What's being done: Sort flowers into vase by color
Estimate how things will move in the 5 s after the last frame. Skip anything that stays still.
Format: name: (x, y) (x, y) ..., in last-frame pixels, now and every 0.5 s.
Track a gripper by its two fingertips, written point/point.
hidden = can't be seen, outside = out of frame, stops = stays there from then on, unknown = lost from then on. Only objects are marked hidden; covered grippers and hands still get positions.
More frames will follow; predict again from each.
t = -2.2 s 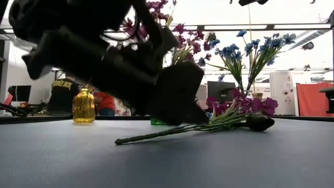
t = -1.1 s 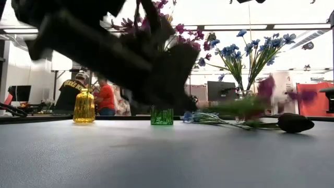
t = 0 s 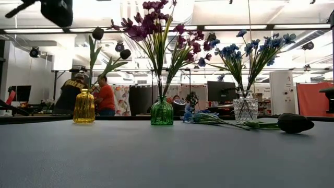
purple flower bunch: hidden hidden hidden hidden hidden hidden (188, 5) (178, 8) (177, 12) (176, 15) (175, 18)
robot's left gripper: outside outside outside outside outside outside (92, 37)/(99, 30) (90, 43)/(97, 36) stops
robot's right gripper: outside outside outside outside outside outside (177, 3)/(178, 3) (170, 21)/(171, 21) (171, 30)/(171, 30) (169, 33)/(169, 33) (168, 39)/(168, 39)

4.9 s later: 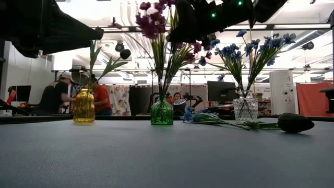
purple flower bunch: (175, 18) (175, 18) (175, 18) (176, 19) (176, 19) (175, 16) (174, 16) (172, 20) (169, 23) (165, 31) (162, 37)
robot's left gripper: (91, 44)/(98, 38) (91, 44)/(98, 38) (91, 44)/(98, 38) (91, 44)/(98, 37) (91, 44)/(98, 37) (99, 27)/(104, 14) (103, 10)/(108, 2) (105, 21)/(112, 18) (103, 27)/(111, 25) stops
robot's right gripper: (168, 38)/(168, 39) (166, 37)/(166, 37) (162, 39)/(163, 39) (163, 42)/(164, 42) (166, 40)/(166, 40) (163, 32)/(164, 33) (164, 36)/(165, 36) (164, 35)/(164, 36) (162, 43)/(162, 43) (160, 48)/(160, 48) (159, 55)/(159, 55)

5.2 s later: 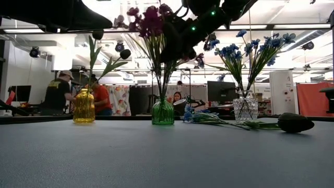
purple flower bunch: (161, 40) (158, 44) (158, 45) (161, 45) (167, 46) (172, 47) stops
blue flower bunch: (208, 119) (208, 119) (208, 119) (208, 119) (208, 119) (208, 119) (208, 119) (207, 118) (209, 117) (214, 115) (215, 117)
black tulip: (277, 124) (277, 124) (277, 124) (277, 124) (277, 124) (277, 124) (277, 124) (275, 124) (283, 121) (299, 116) (306, 118)
robot's right gripper: (158, 61)/(159, 61) (157, 69)/(158, 69) (158, 67)/(160, 67) (164, 61)/(169, 63) (175, 44)/(179, 48) (214, 44)/(217, 49) (215, 88)/(221, 91) (213, 120)/(221, 119) (216, 127)/(218, 126) (244, 117)/(244, 117) (262, 117)/(263, 117)

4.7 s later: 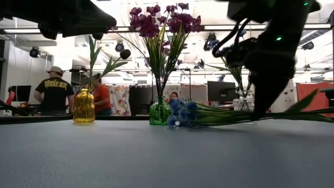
blue flower bunch: (217, 115) (215, 118) (212, 120) (210, 120) (197, 102) (195, 51) (208, 17) (223, 9) (230, 19) (231, 40) (229, 44)
black tulip: (305, 113) (306, 121) (307, 126) stops
robot's right gripper: (254, 116)/(255, 116) (257, 114)/(259, 114) (229, 112)/(229, 109) (228, 133)/(229, 128) (211, 120)/(212, 120) (194, 51)/(195, 52) (207, 2)/(207, 4) (220, 10)/(221, 10) (228, 20)/(229, 20) (231, 35)/(232, 36) (228, 39)/(228, 39)

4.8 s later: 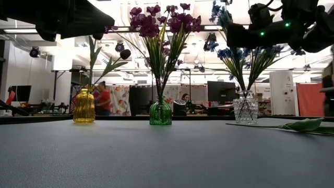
blue flower bunch: (230, 44) (229, 44) (227, 46) (225, 50) (227, 50) (228, 55) (229, 59) stops
robot's left gripper: (106, 30)/(114, 24) (106, 30)/(114, 24) (106, 30)/(114, 24) (106, 30)/(114, 25) (106, 31)/(114, 25) (105, 32)/(114, 27) (105, 32)/(114, 27) (111, 13)/(117, 4) outside outside (63, 41)/(28, 12)
robot's right gripper: (230, 39)/(230, 39) (226, 37)/(227, 37) (225, 43)/(226, 43) (224, 47)/(225, 47) (224, 48)/(227, 48) (225, 47)/(233, 46) (231, 34)/(241, 32) (242, 5)/(253, 9) outside/(253, 11) (243, 39)/(246, 51) (274, 110)/(281, 111)

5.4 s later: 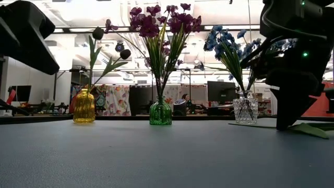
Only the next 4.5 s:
black tulip: (308, 128) (309, 128) (302, 112) (281, 91) (261, 85) (256, 83) (254, 83) (230, 72) (211, 48) (123, 5)
robot's left gripper: (52, 71)/(11, 54) (63, 67)/(33, 51) (100, 46)/(92, 31) (166, 41)/(176, 36) (176, 71)/(182, 81) (174, 82)/(178, 89) (175, 87)/(175, 87) (170, 93)/(170, 93) (167, 73)/(167, 73) outside
robot's right gripper: (281, 132)/(287, 130) (288, 133)/(289, 132) (282, 114)/(282, 114) (252, 88)/(252, 88) (231, 86)/(231, 86) (226, 83)/(226, 83) (226, 81)/(226, 81) (220, 44)/(217, 50) outside outside

